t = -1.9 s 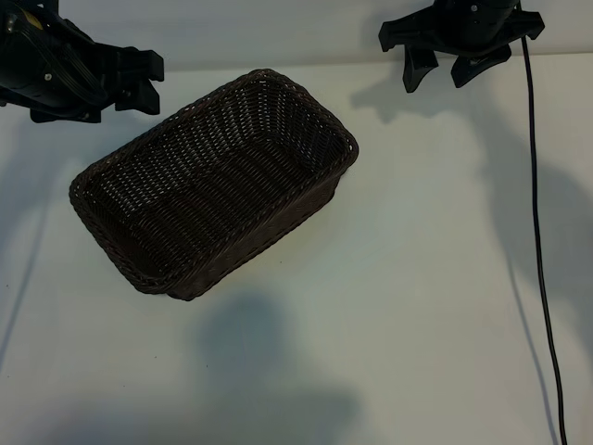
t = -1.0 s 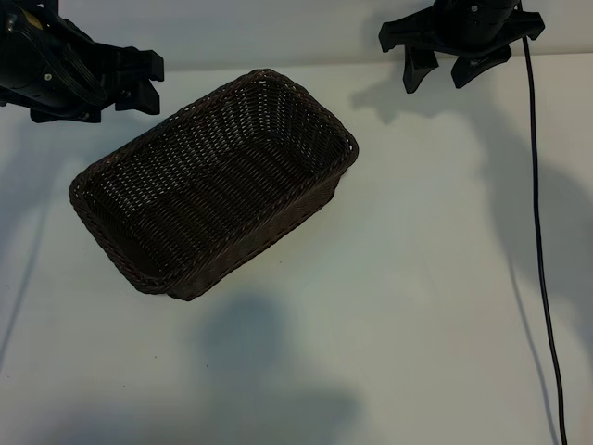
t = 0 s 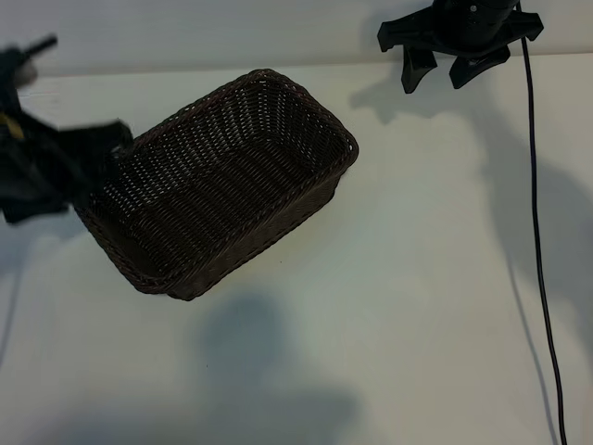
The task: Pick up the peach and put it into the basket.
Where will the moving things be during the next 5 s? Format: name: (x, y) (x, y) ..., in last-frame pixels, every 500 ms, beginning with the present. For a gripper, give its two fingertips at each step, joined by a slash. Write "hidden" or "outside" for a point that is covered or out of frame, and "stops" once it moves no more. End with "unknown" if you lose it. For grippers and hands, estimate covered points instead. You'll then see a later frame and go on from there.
dark brown wicker basket: (215, 184) (215, 184) (217, 184) (231, 188) (238, 173) (248, 170) (265, 187) (276, 198) stops
robot's left gripper: (68, 192)/(116, 171) (91, 238)/(133, 214) (111, 259)/(148, 238) (131, 246)/(138, 242) (140, 226)/(146, 222) (129, 206)/(136, 203) (162, 183)/(169, 182) (176, 203)/(182, 201) (156, 202)/(200, 193) (120, 157)/(168, 150) (111, 164)/(158, 159)
robot's right gripper: (408, 87)/(450, 84) (407, 87)/(449, 84) (407, 87)/(449, 84) (407, 87)/(449, 84) (406, 87)/(447, 84) (404, 87)/(446, 85) (404, 87)/(445, 85) (404, 87)/(445, 85) (404, 87)/(445, 85) (404, 87)/(445, 85) (424, 85)/(465, 79)

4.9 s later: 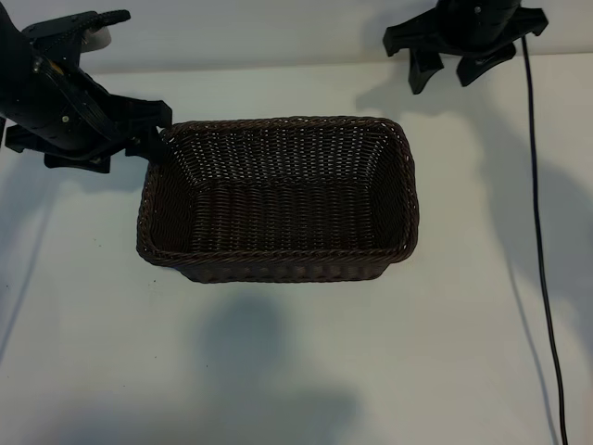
pink peach: hidden hidden hidden hidden hidden hidden hidden hidden (367, 163) (331, 200) (319, 210)
robot's left gripper: (115, 163)/(161, 156) (106, 167)/(153, 162) stops
robot's right gripper: (416, 87)/(458, 81) (497, 96)/(539, 93) outside outside outside outside outside (471, 87)/(474, 86) (351, 140)/(354, 139) (310, 186)/(317, 184) (292, 197)/(327, 184)

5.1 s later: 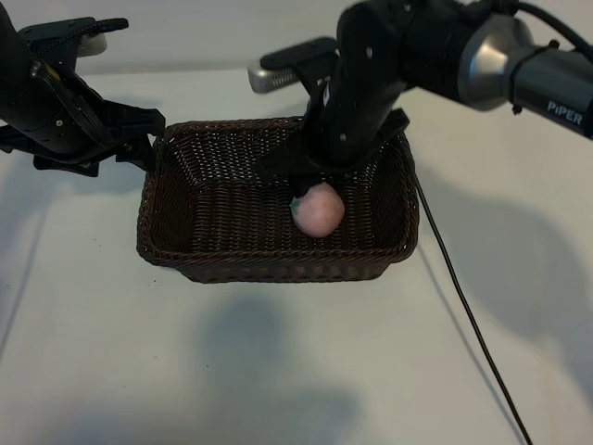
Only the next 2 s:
robot's right gripper: (292, 192)/(327, 179) (347, 129)/(384, 115) (445, 92)/(482, 85) (452, 91)/(487, 84) (452, 91)/(488, 83)

